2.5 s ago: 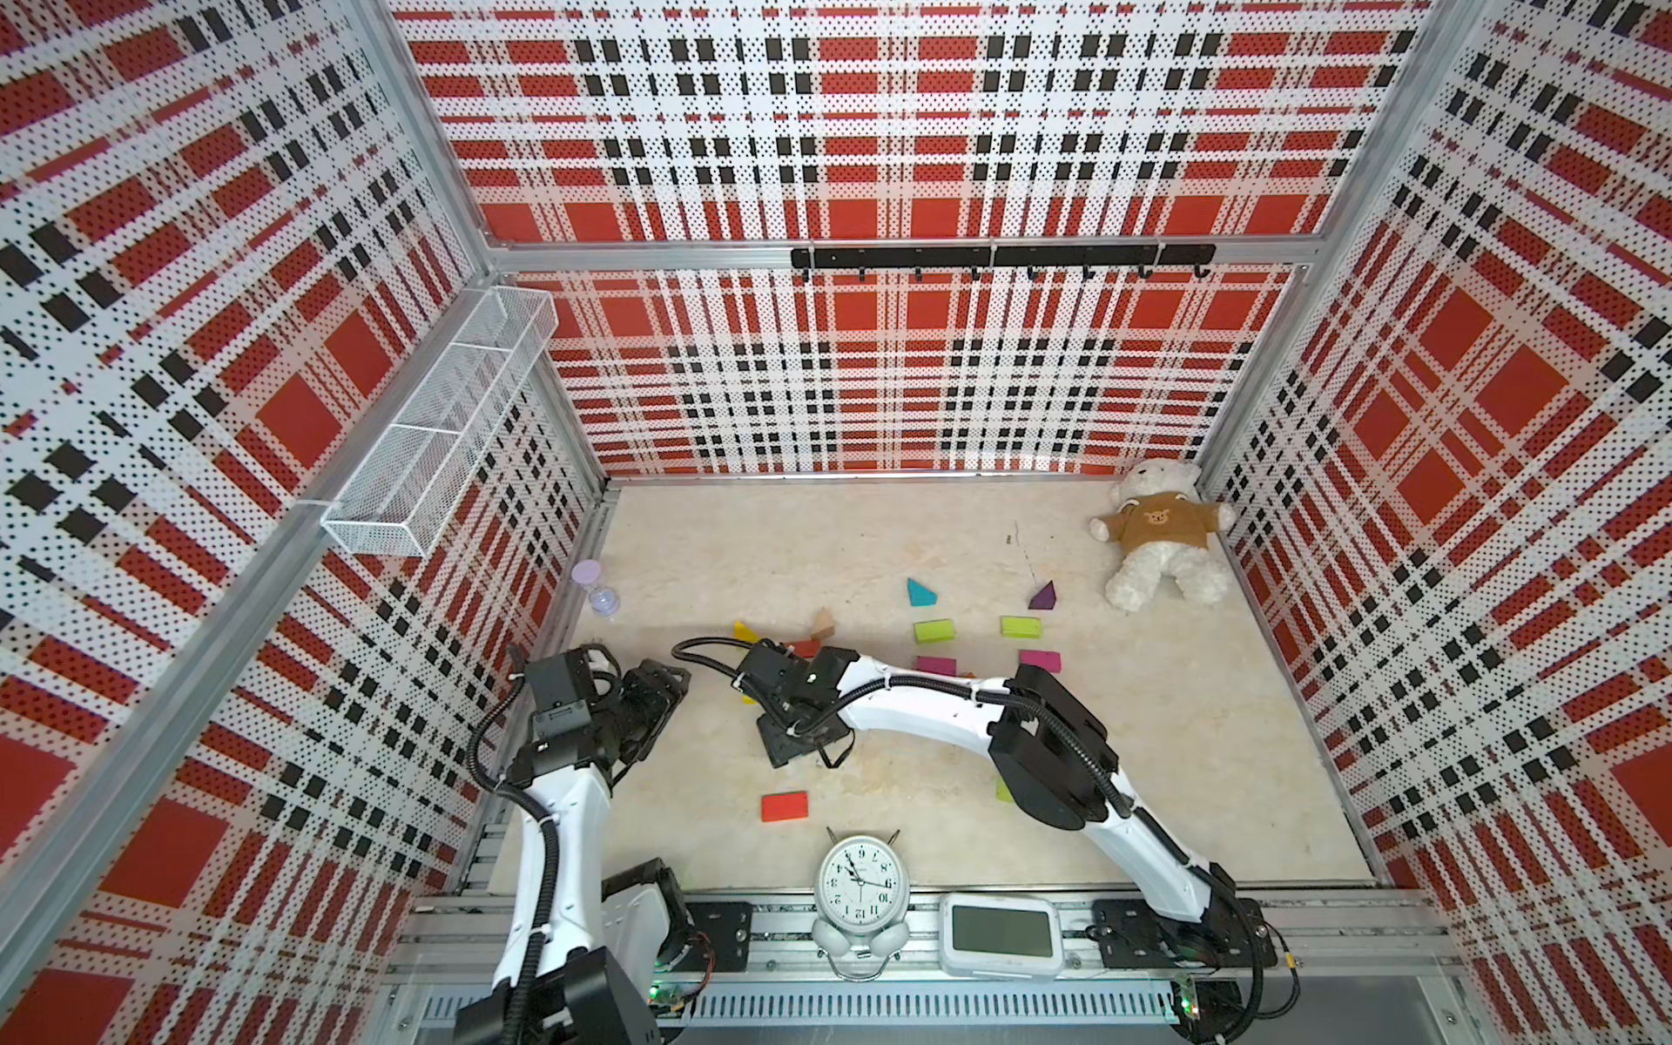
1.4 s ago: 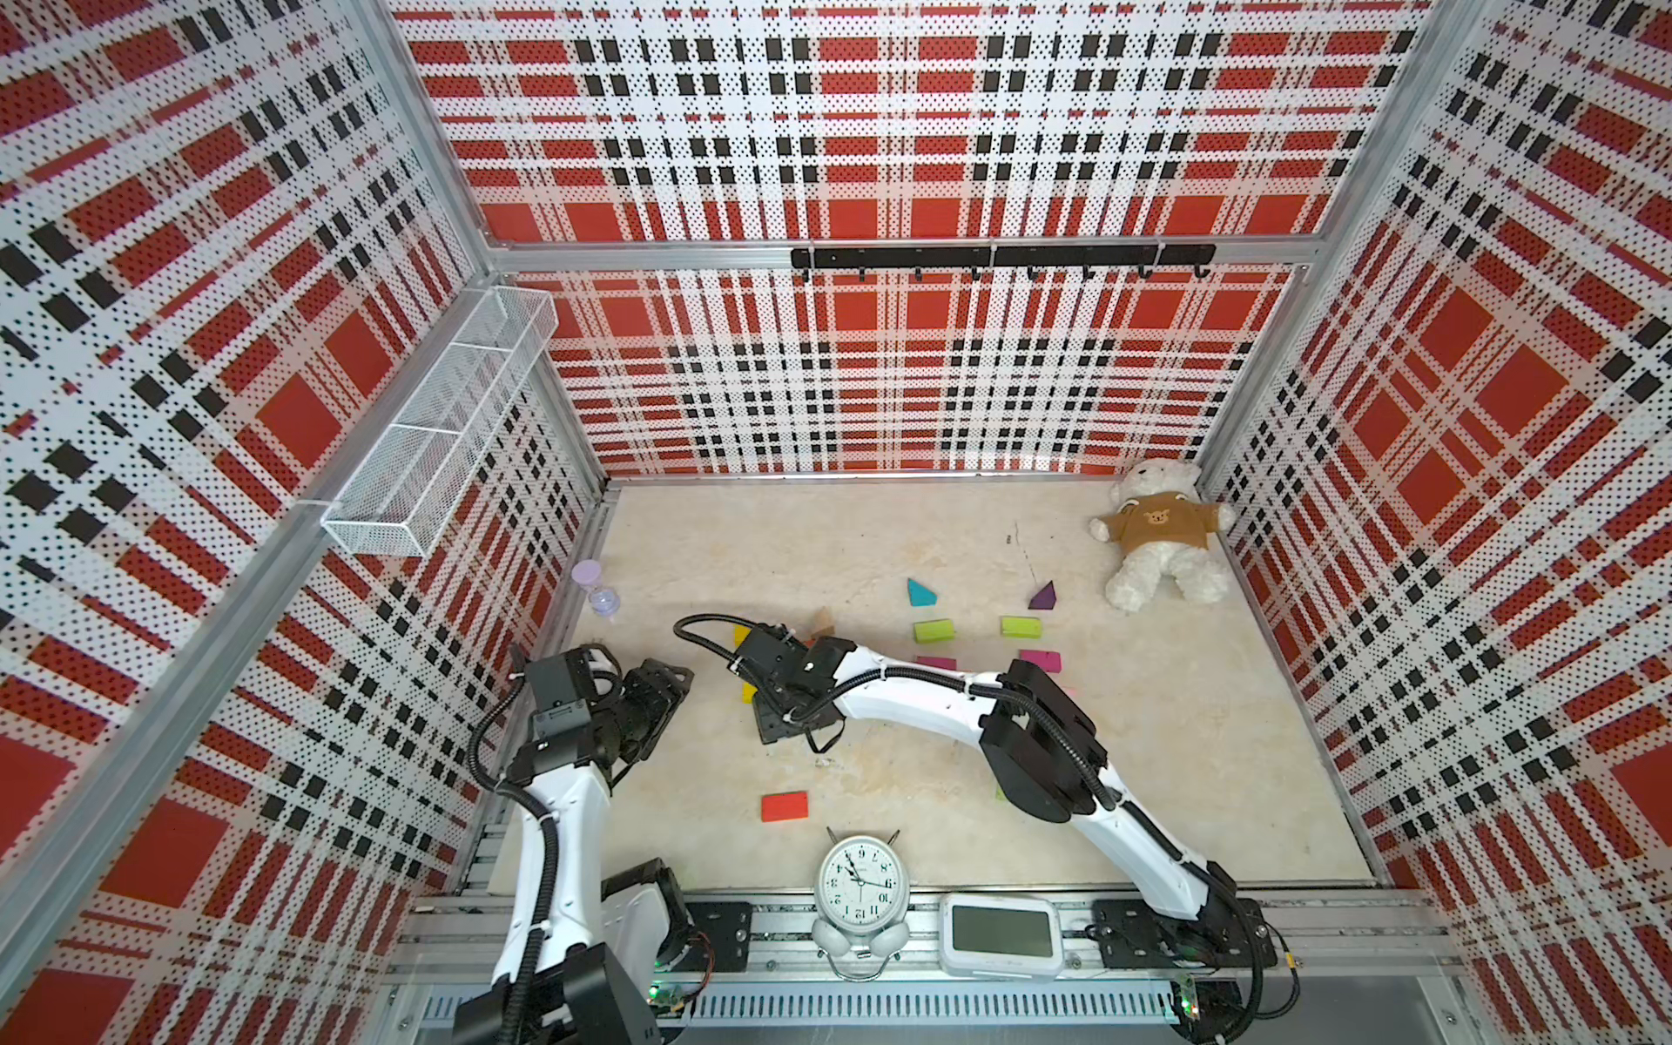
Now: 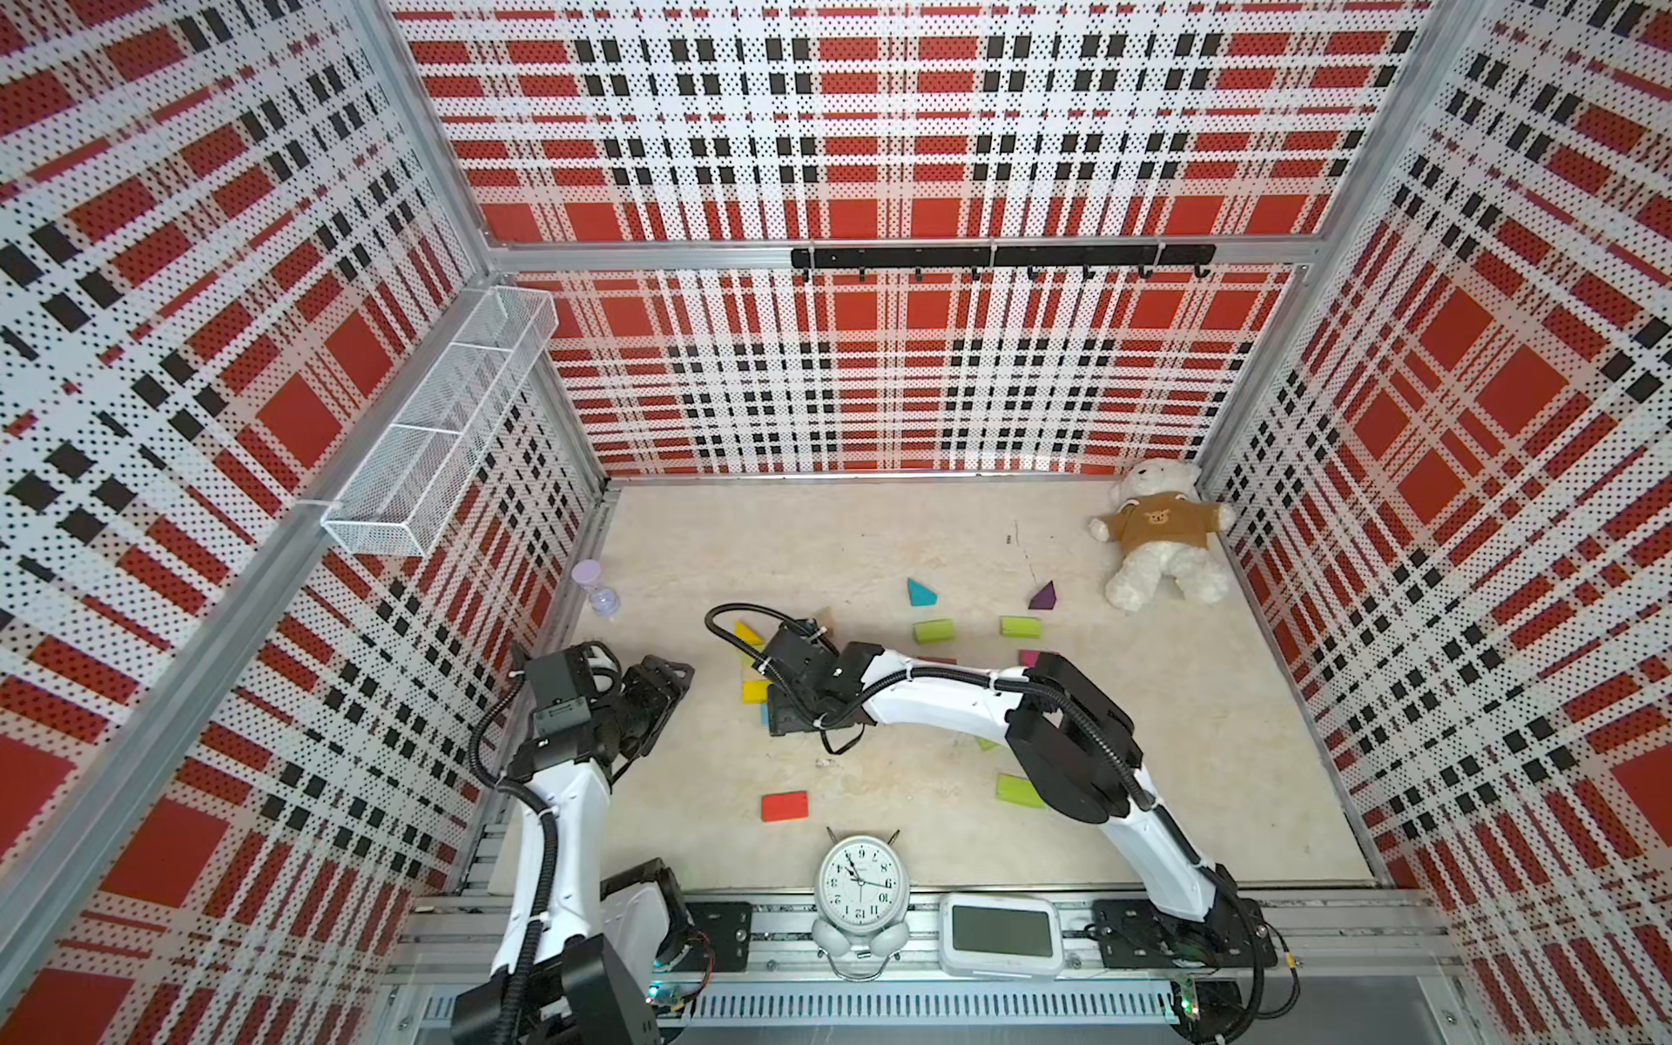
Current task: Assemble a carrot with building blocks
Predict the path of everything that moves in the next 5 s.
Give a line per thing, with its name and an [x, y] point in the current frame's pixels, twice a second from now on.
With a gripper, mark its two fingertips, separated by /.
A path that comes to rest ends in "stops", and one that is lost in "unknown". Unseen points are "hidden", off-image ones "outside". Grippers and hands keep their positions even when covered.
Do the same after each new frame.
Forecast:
robot's left gripper: [667, 708]/[690, 669] [700, 717]/[734, 682] [739, 814]/[798, 793] [748, 799]/[807, 787] [758, 813]/[813, 802] [763, 812]/[806, 804] [756, 777]/[797, 767] [761, 753]/[801, 746] [760, 746]/[800, 741] stops
robot's right gripper: [774, 715]/[819, 710] [839, 650]/[884, 652] [860, 659]/[898, 662] [869, 667]/[904, 671] [863, 670]/[897, 677] stops

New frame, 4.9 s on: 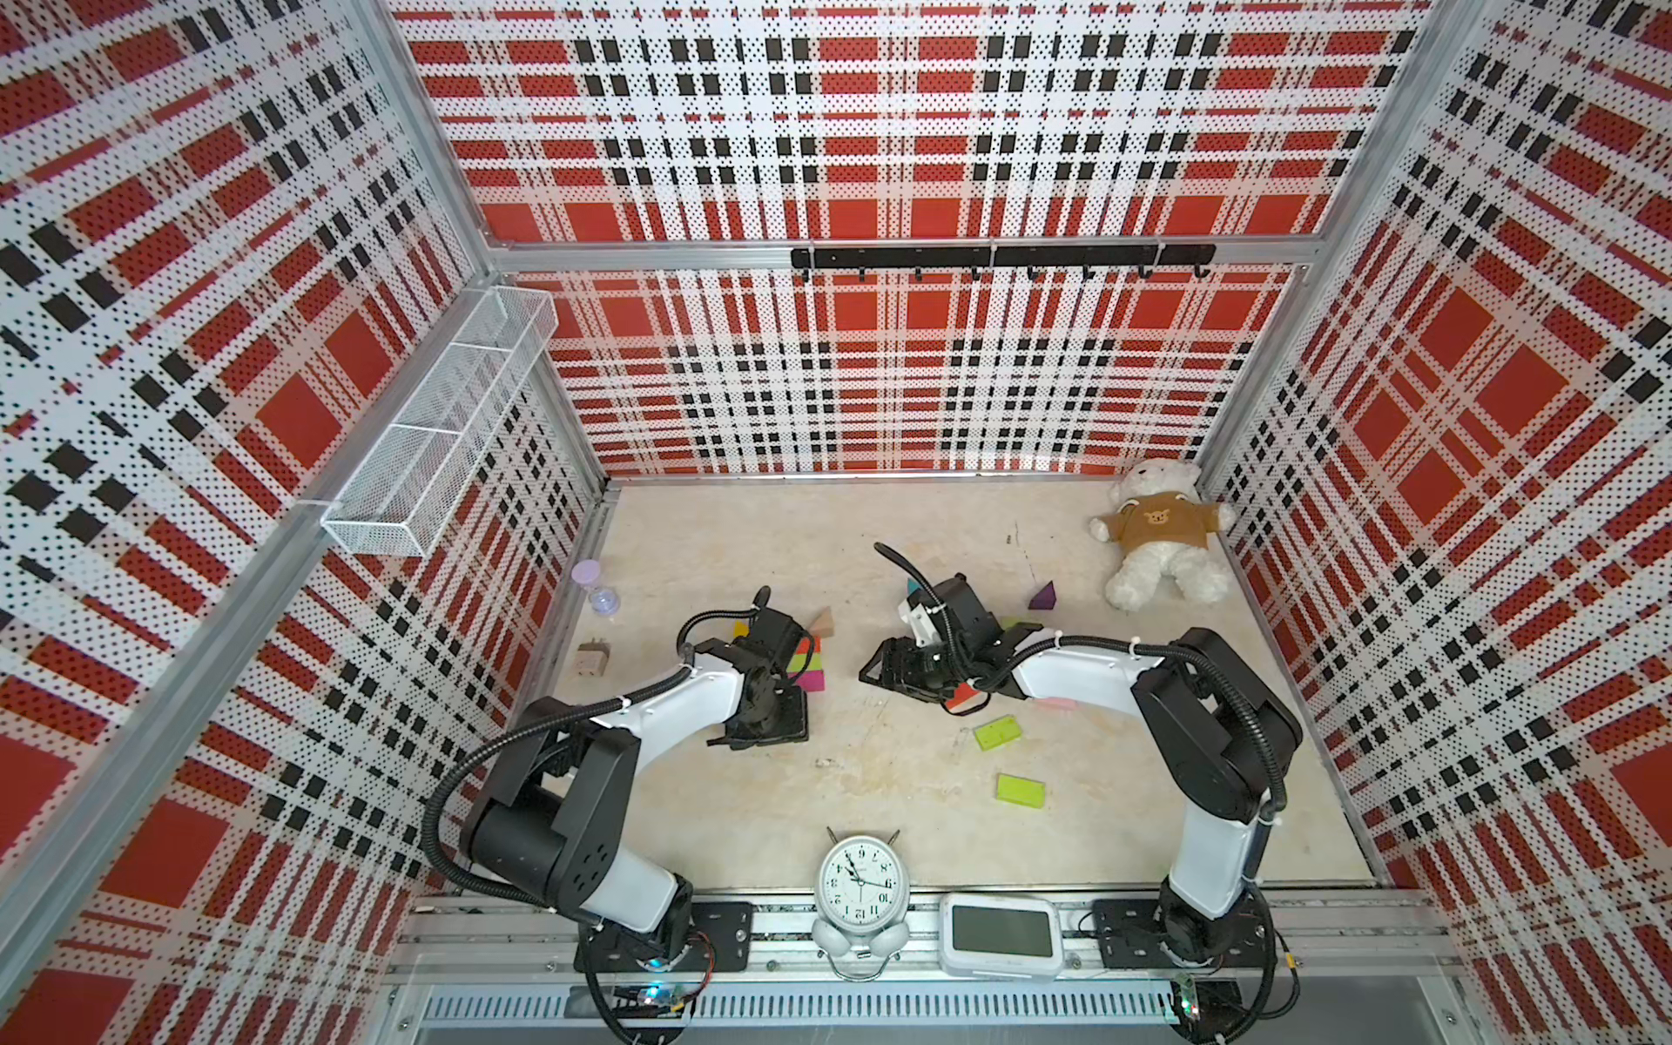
robot's left gripper: [760, 737]/[800, 731] [760, 736]/[800, 730] [760, 735]/[800, 730] [754, 733]/[808, 726] [738, 713]/[802, 700] [659, 629]/[726, 601] [692, 596]/[758, 579] [788, 553]/[852, 549] [748, 531]/[808, 515] [730, 530]/[786, 510] [726, 536]/[780, 514]
robot's right gripper: [861, 676]/[893, 687] [859, 676]/[891, 687] [859, 675]/[890, 686] [858, 675]/[890, 686] [865, 665]/[898, 674] [1006, 566]/[1069, 570] [1070, 582]/[1135, 595] [1020, 593]/[1076, 602] [917, 602]/[971, 600] [903, 628]/[953, 624] [913, 633]/[953, 631]

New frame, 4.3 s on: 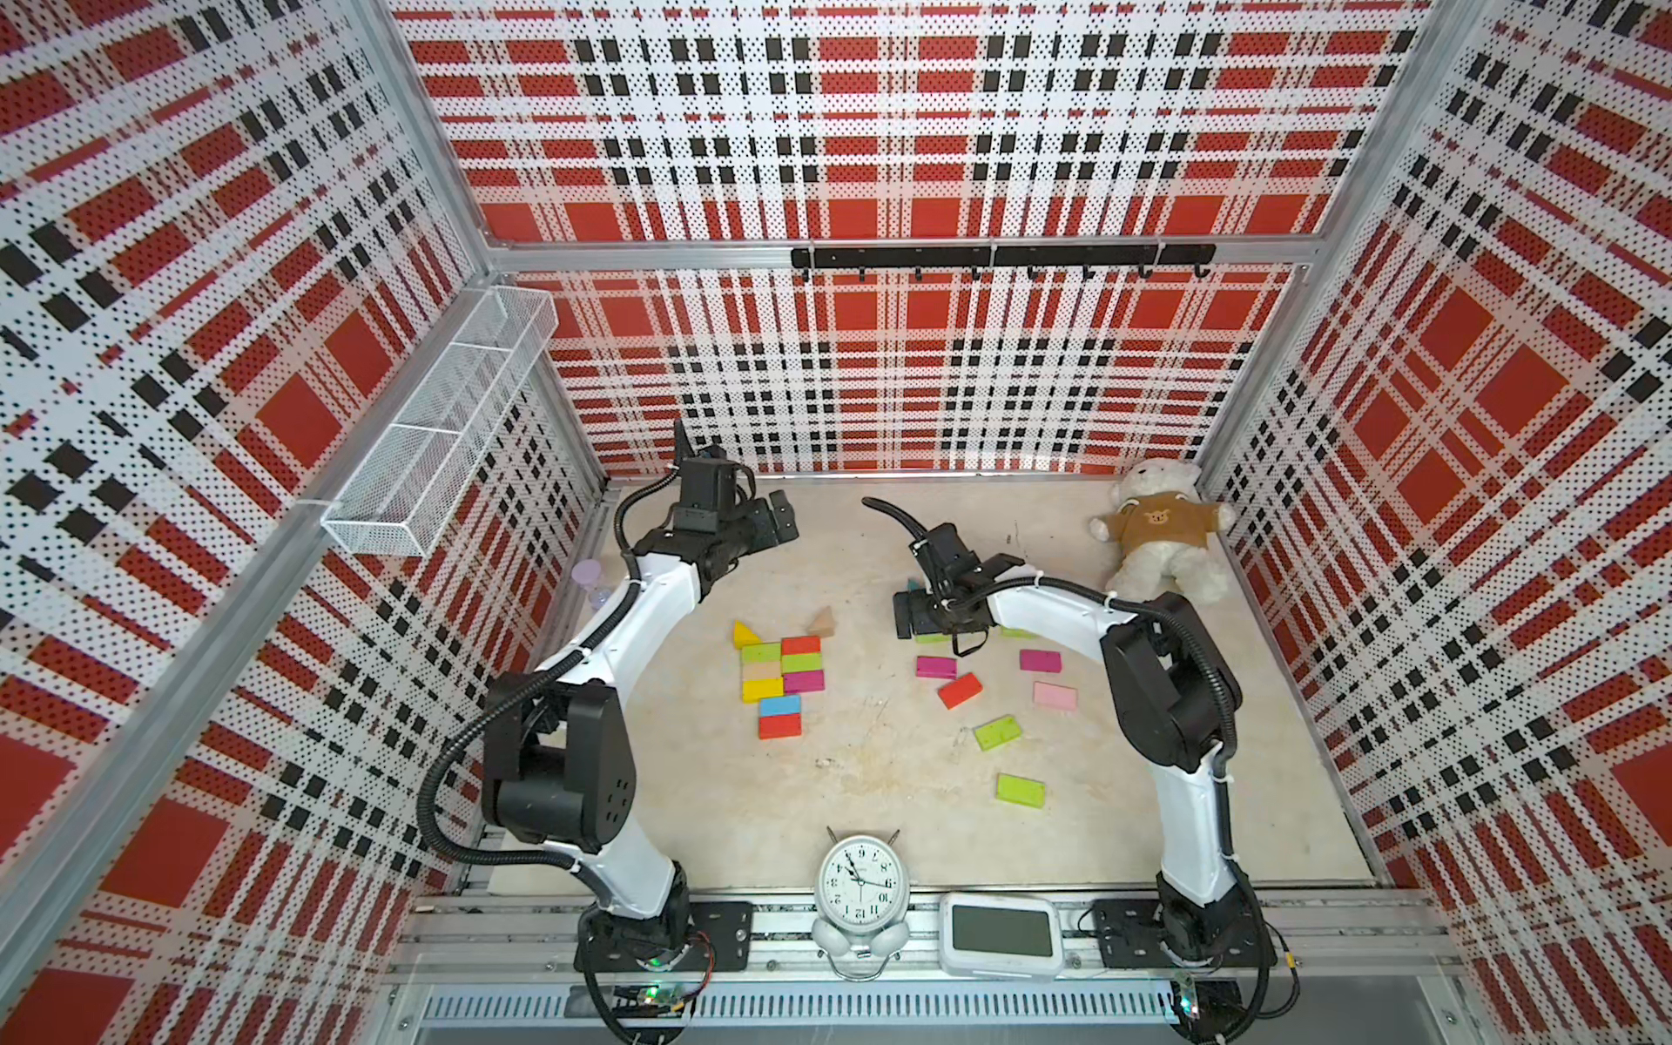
lime green rectangular block: [933, 630] hidden hidden hidden hidden [972, 627] stops
robot's left gripper: [732, 530]/[789, 511] [729, 532]/[783, 510] [723, 538]/[777, 515] [731, 539]/[783, 515] [742, 540]/[796, 517] [761, 547]/[816, 526] [838, 597]/[894, 589] [853, 608]/[907, 599] [854, 612]/[908, 602] [862, 608]/[916, 598] [867, 610]/[921, 601]
robot's right gripper: [901, 622]/[954, 618] [909, 635]/[955, 632] [920, 631]/[954, 630] [951, 624]/[986, 625] [951, 633]/[995, 633] [958, 597]/[1010, 598] [995, 608]/[1045, 611] [995, 619]/[1041, 622] stops

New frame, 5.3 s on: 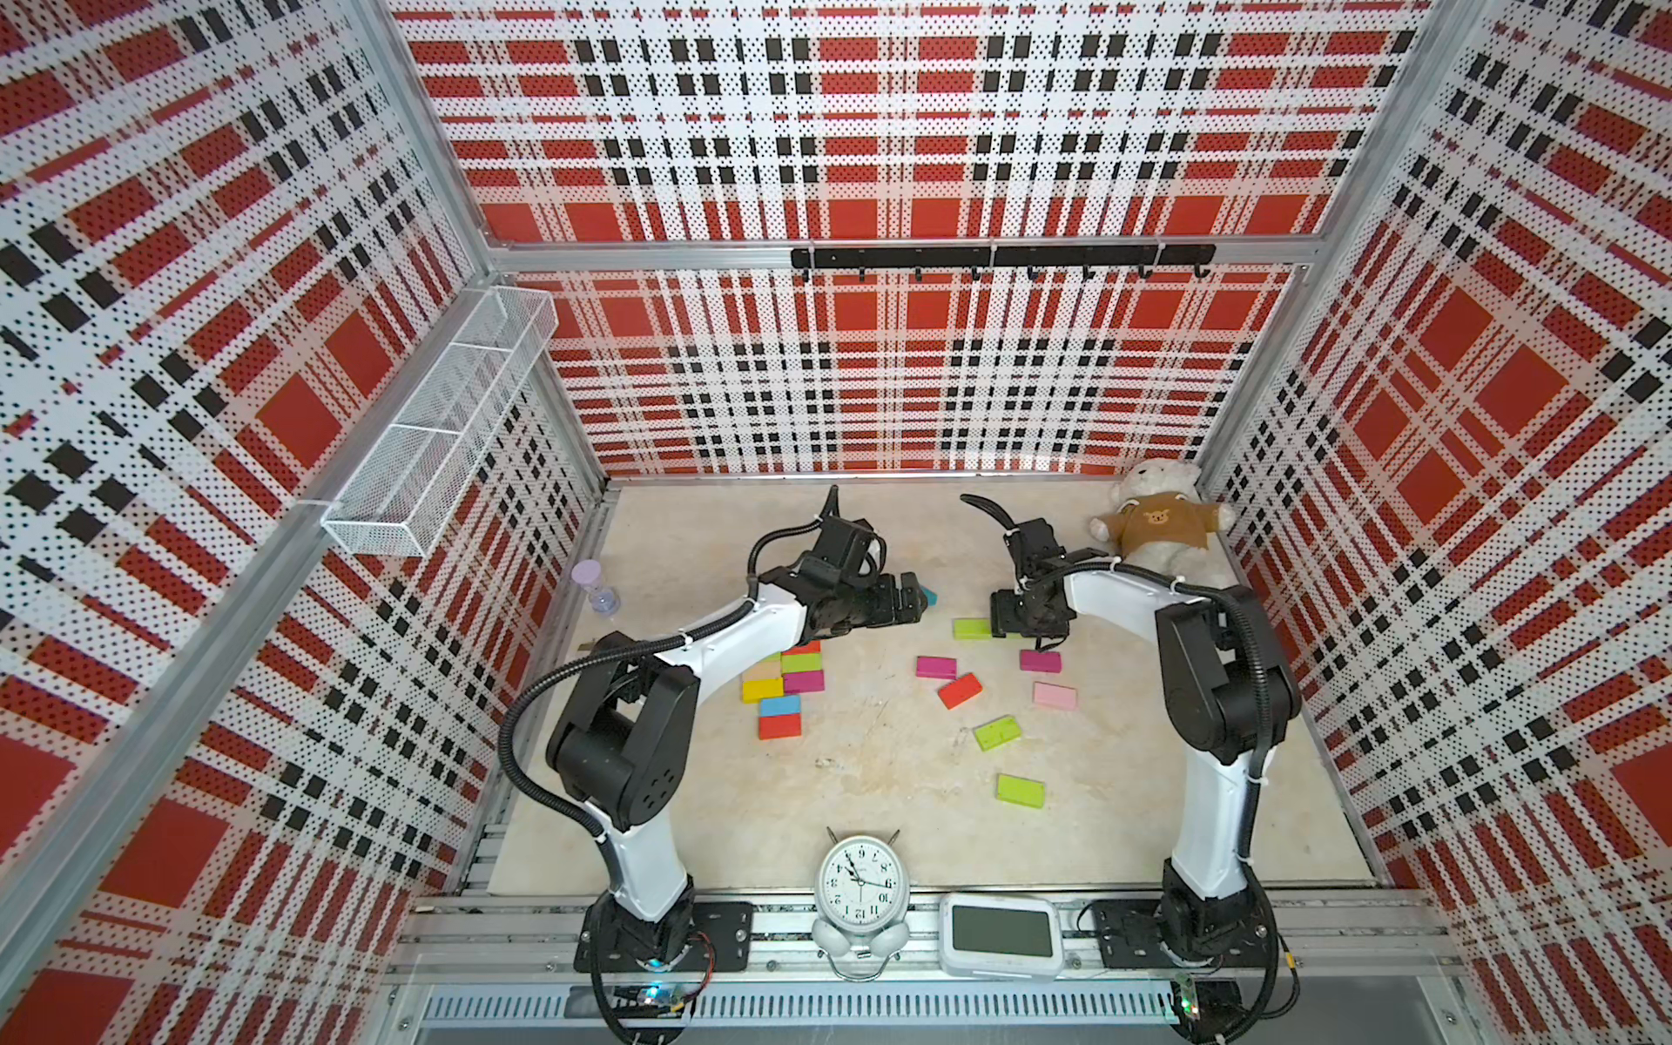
robot's left gripper: [873, 612]/[927, 603] [897, 618]/[941, 612] [928, 613]/[959, 609] [936, 624]/[966, 621] [936, 624]/[966, 620] [934, 625]/[963, 621] [905, 605]/[943, 596] [850, 615]/[894, 599] [818, 615]/[859, 596] [808, 611]/[849, 591] [802, 618]/[841, 597]
robot's right gripper: [994, 628]/[1035, 628] [1009, 604]/[1050, 608] [1041, 628]/[1062, 632] [1040, 629]/[1061, 633] [1032, 624]/[1053, 627] [1024, 621]/[1046, 624] [1028, 605]/[1057, 610] [980, 627]/[1023, 628] [937, 598]/[980, 599] [905, 579]/[943, 576] [900, 592]/[929, 586]

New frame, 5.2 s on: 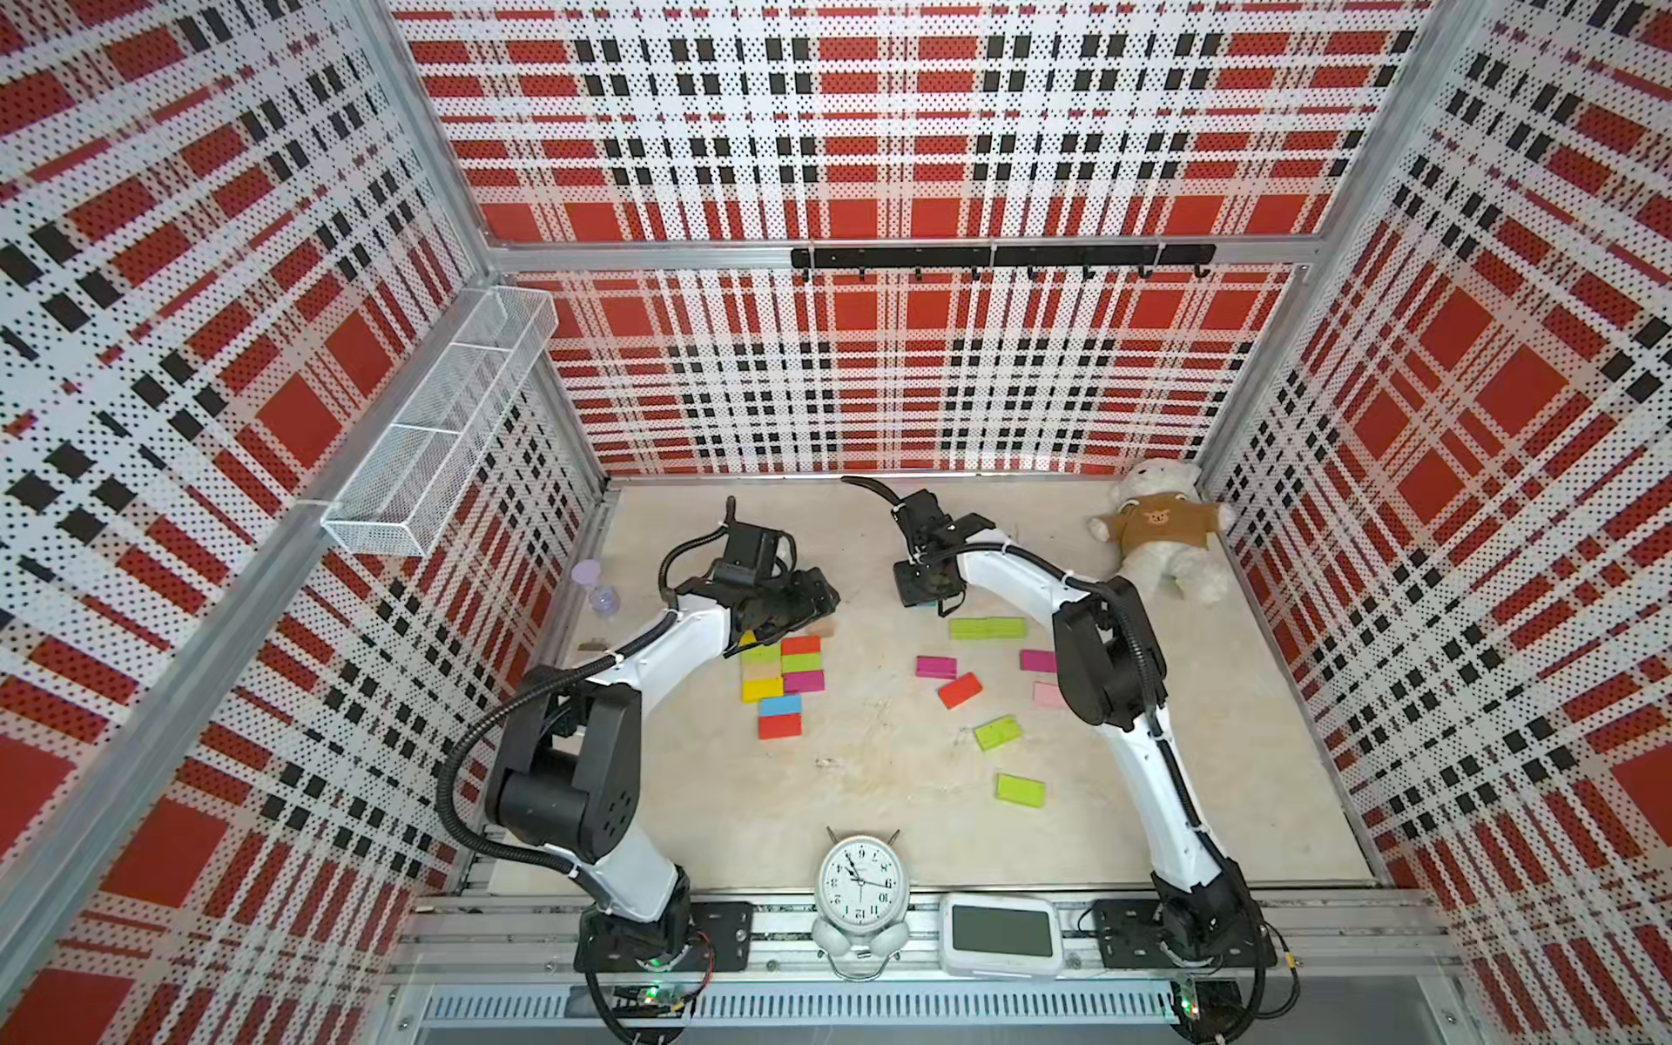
robot's left gripper: [799, 619]/[839, 598] [802, 619]/[841, 598] [813, 619]/[853, 599] [819, 617]/[859, 598] [821, 618]/[861, 599] [875, 595]/[907, 583] [914, 585]/[937, 576] [911, 592]/[933, 585] [914, 600]/[937, 593] stops
robot's right gripper: [905, 594]/[929, 589] [917, 600]/[936, 596] [931, 605]/[950, 601] [935, 607]/[954, 602] [933, 603]/[957, 598] [950, 562]/[972, 562] [965, 575]/[974, 576] [957, 582]/[966, 584] [953, 585]/[961, 586] stops

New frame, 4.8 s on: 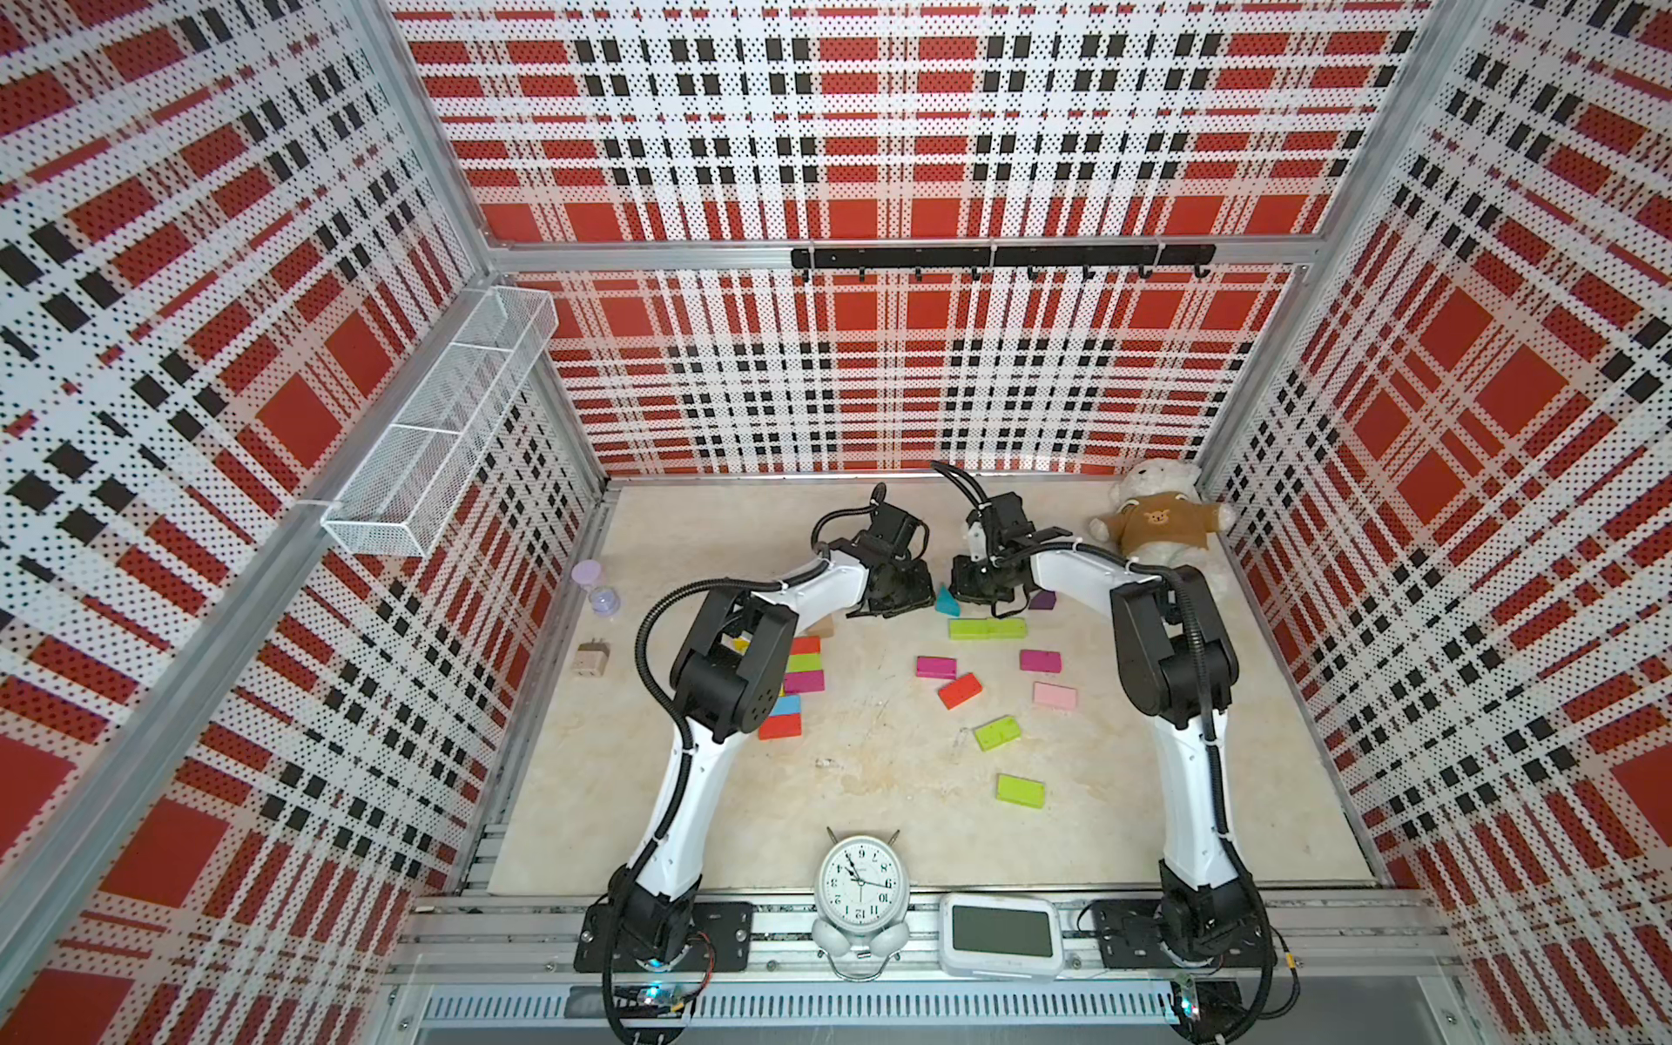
robot's left gripper: [914, 604]/[937, 597] [912, 607]/[935, 601] [910, 610]/[933, 604] [910, 611]/[933, 604] [908, 610]/[931, 604] [903, 581]/[927, 573] [929, 562]/[955, 555] [918, 582]/[944, 574] [916, 587]/[942, 579] [963, 551]/[990, 545] [1013, 585]/[1034, 581]
robot's right gripper: [947, 593]/[956, 594] [945, 595]/[953, 596] [945, 596]/[953, 597] [944, 598]/[953, 599] [949, 596]/[957, 597] [990, 551]/[1020, 560] [1032, 570]/[1071, 583] [1025, 589]/[1051, 597] [1015, 589]/[1036, 596] [1016, 588]/[1040, 596] [1054, 581]/[1070, 590]

